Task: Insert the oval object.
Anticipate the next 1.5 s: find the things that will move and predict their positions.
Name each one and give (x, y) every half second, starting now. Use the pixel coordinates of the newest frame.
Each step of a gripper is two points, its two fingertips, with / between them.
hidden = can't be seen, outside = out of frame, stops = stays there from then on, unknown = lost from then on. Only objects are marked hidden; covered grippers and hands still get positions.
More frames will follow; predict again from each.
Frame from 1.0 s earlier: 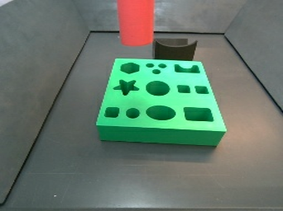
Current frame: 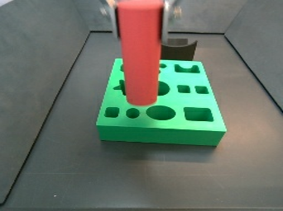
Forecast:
red oval peg: (141, 51) (158, 72) (163, 81) (167, 89)
robot gripper: (117, 38)/(164, 42) (137, 60)/(179, 67) (142, 73)/(182, 80) (147, 86)/(185, 93)

